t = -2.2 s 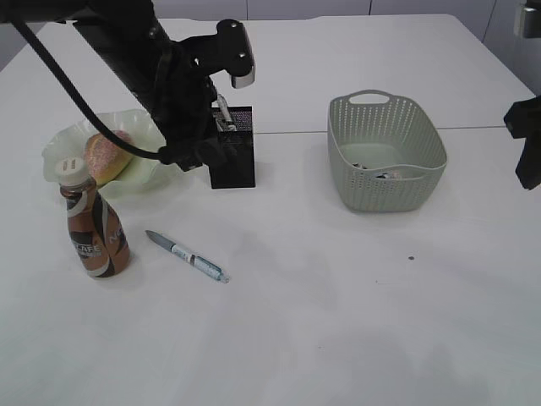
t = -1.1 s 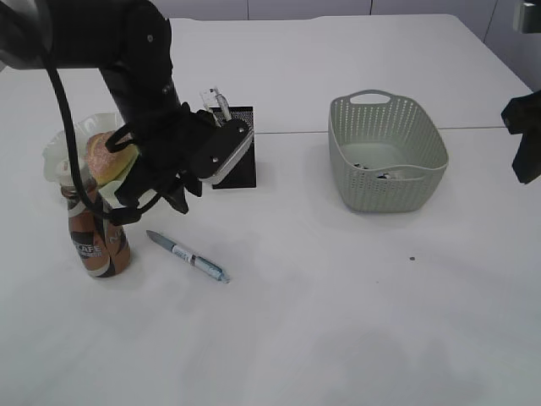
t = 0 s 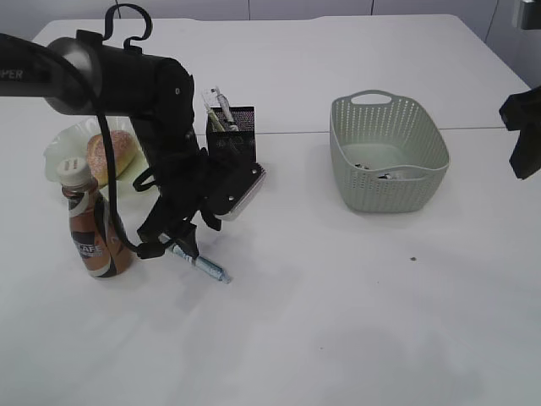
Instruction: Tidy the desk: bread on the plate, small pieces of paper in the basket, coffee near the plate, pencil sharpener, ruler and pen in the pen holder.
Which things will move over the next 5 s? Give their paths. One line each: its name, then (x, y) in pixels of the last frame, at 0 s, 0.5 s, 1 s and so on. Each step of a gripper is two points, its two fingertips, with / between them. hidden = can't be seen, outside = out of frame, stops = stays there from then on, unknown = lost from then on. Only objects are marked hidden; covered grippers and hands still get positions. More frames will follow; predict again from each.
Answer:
blue and white pen: (188, 256) (188, 256) (188, 256) (188, 256) (191, 255) (193, 257) (193, 262) (203, 239) (216, 203) (229, 154) (234, 84)
robot's left gripper: (213, 227)/(194, 250) (199, 235)/(179, 256) (199, 236)/(181, 256) (205, 243)/(188, 263) (203, 251)/(193, 263) (197, 259)/(193, 264) (200, 262)/(196, 267) (212, 239)/(208, 245) (236, 210)/(234, 215) (238, 150)/(239, 155) (230, 70)/(234, 73)

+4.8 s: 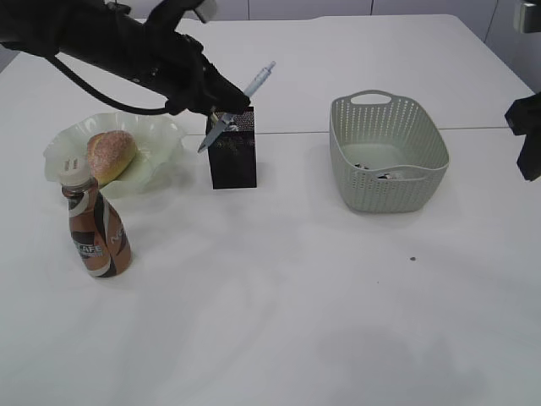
blue and white pen: (237, 107) (231, 51) (236, 56) (240, 78) (242, 95) (242, 129) (240, 141) stops
robot's left gripper: (239, 99)/(242, 102) (231, 32)/(236, 34) (233, 37)/(237, 38) (238, 67)/(242, 68) (240, 83)/(244, 85) (235, 88)/(249, 94) (237, 75)/(254, 83) (233, 37)/(251, 51) (188, 64)/(208, 76) (108, 56)/(137, 64) (31, 38)/(64, 43)
robot's right gripper: (526, 172)/outside (528, 173)/outside (533, 173)/outside (535, 173)/outside (536, 172)/outside (536, 171)/outside (536, 171)/outside outside outside outside outside

